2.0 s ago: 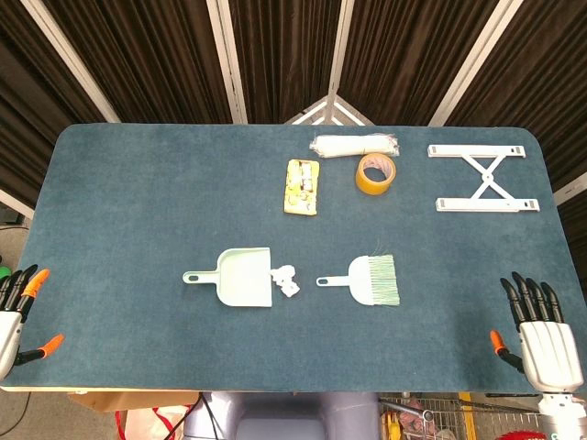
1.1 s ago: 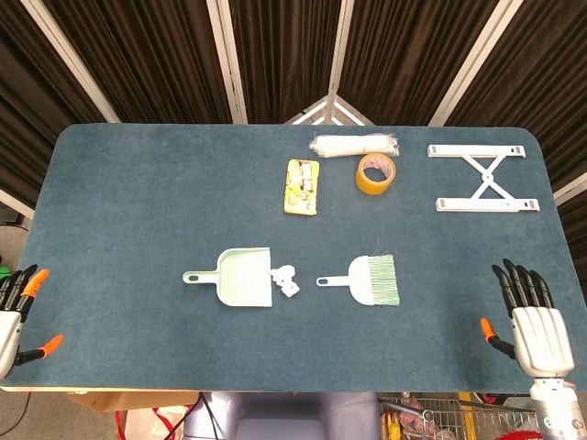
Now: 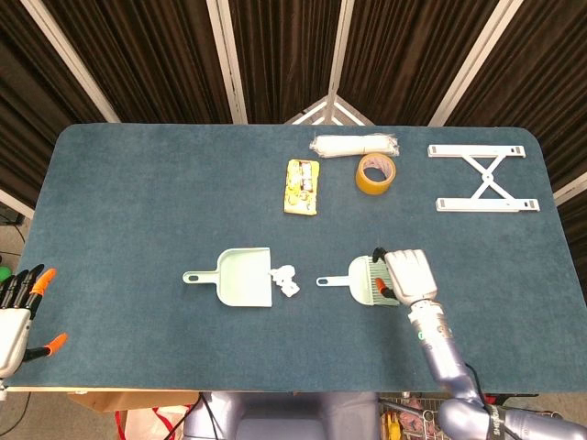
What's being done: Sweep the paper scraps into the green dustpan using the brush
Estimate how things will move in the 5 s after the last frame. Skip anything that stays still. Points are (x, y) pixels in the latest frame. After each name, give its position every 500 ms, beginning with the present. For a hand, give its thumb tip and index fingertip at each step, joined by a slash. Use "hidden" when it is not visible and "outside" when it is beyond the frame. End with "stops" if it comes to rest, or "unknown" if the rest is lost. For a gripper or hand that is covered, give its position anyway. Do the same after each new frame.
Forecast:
green hand brush: (366, 280) (366, 280) (366, 280) (366, 280) (366, 280) (366, 280) (366, 281) (363, 277) (360, 267) (361, 261) (362, 260)
left robot hand: (65, 335)/(54, 269) (66, 334)/(56, 269) (67, 333)/(56, 268) (67, 333)/(57, 268) (68, 332)/(57, 268) (68, 332)/(57, 268) (67, 333)/(56, 268) (77, 330)/(69, 264) (112, 309)/(114, 249) (157, 287)/(167, 242) (185, 285)/(193, 253)
right robot hand: (378, 280)/(374, 258) (353, 291)/(349, 270) (345, 292)/(342, 274) (341, 291)/(339, 274) (339, 289)/(337, 270) (339, 289)/(336, 270) (340, 291)/(338, 275) (340, 285)/(338, 270) (342, 272)/(342, 256) (348, 263)/(347, 247) (353, 258)/(352, 241)

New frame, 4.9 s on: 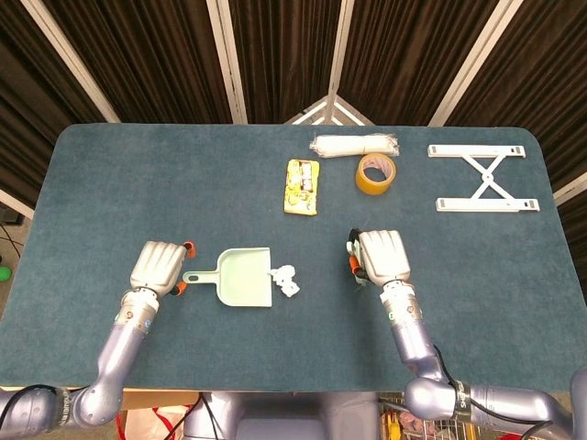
green dustpan: (237, 277) (237, 277) (238, 277) (240, 279) (244, 281) (247, 283) (253, 285) (261, 286) (262, 284) (265, 286) (270, 289)
green hand brush: (362, 259) (362, 260) (361, 260) (363, 260) (370, 263) (362, 273) (344, 280) (316, 286) (295, 286) (311, 285) (315, 289)
white crumpled paper scrap: (283, 274) (283, 274) (283, 274) (284, 273) (286, 273) (286, 272) (288, 272) (290, 272) (272, 276) (271, 281) (275, 284)
left robot hand: (183, 284)/(192, 252) (192, 288)/(199, 258) (197, 291)/(203, 263) (200, 289)/(206, 262) (204, 289)/(211, 262) (208, 290)/(215, 262) (213, 291)/(220, 264) (222, 292)/(228, 266) (225, 291)/(231, 265) (227, 293)/(234, 267) (231, 295)/(238, 269)
right robot hand: (352, 258)/(351, 241) (358, 257)/(357, 239) (358, 257)/(356, 239) (362, 257)/(360, 240) (369, 260)/(367, 243) (359, 270)/(357, 253) (335, 281)/(333, 265) (307, 287)/(306, 268) (288, 283)/(287, 265) (307, 280)/(306, 260) (307, 286)/(306, 267)

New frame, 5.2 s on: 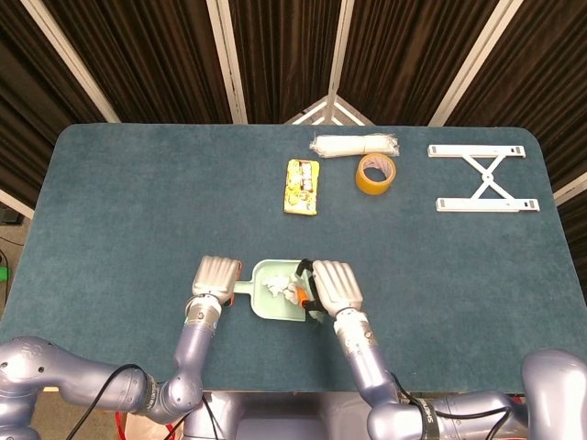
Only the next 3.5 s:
green hand brush: (311, 291) (288, 294) (299, 281) (340, 262) (389, 245) (435, 243) (432, 259) (402, 274)
white crumpled paper scrap: (276, 284) (271, 282) (265, 280) stops
white crumpled paper scrap: (292, 294) (276, 299) (266, 303) stops
left robot hand: (233, 296)/(240, 270) (235, 296)/(242, 270) (233, 301)/(239, 267) (219, 295)/(225, 252) (200, 281)/(205, 228) (147, 279)/(145, 221) (116, 293)/(108, 230) (112, 303)/(102, 236)
right robot hand: (300, 291)/(298, 273) (282, 289)/(282, 270) (296, 274)/(297, 254) (337, 255)/(338, 236) (384, 240)/(387, 221) (424, 243)/(428, 225) (430, 267)/(433, 233) (414, 287)/(417, 231)

